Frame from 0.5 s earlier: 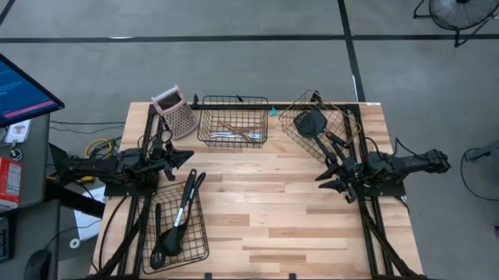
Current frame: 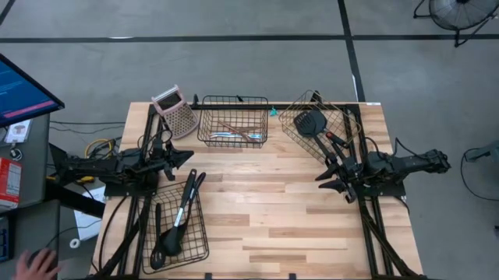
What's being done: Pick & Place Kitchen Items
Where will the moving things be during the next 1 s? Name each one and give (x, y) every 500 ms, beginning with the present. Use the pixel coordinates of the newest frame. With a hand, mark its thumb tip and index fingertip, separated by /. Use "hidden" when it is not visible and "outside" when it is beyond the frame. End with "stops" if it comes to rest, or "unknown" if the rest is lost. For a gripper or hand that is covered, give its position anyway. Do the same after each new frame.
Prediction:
human hand: (15, 276)/(26, 252) (30, 257)/(45, 250) (29, 261)/(41, 254)

